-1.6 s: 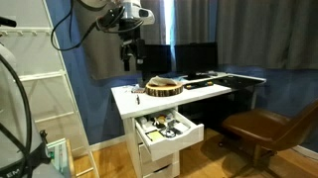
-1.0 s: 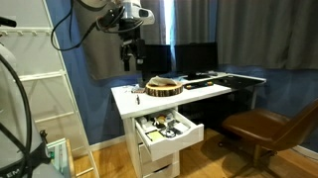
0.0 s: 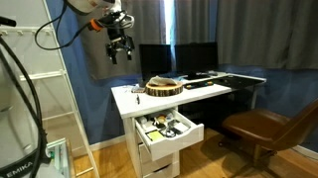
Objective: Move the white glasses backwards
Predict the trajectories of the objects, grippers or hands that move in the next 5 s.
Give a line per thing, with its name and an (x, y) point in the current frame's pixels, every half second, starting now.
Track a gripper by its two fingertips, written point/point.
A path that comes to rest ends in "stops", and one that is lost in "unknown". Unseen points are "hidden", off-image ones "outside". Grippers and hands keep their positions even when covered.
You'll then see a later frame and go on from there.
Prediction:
gripper: (131, 60)/(117, 64) (127, 63)/(114, 68) (128, 64)/(114, 68) (129, 73)/(116, 75) (132, 82)/(119, 84) (133, 83)/(121, 85) (133, 88)/(121, 89) (134, 93)/(122, 94) (135, 97)/(128, 98) (137, 99)/(131, 100) (138, 100)/(134, 101)

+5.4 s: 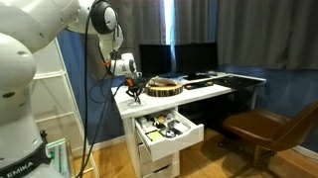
white glasses: (137, 100) (136, 97) (129, 89) (128, 88) (124, 87) (124, 87) (125, 88) (124, 90) stops
gripper: (137, 100)/(137, 100) (136, 96)/(135, 96) (128, 88)/(127, 89) (128, 88)/(127, 88) (125, 86)/(125, 87) (124, 88)/(124, 88) (128, 86)/(128, 87) (126, 88)/(126, 89) (124, 89)/(124, 89) (124, 90)/(124, 92) (124, 90)/(125, 91)

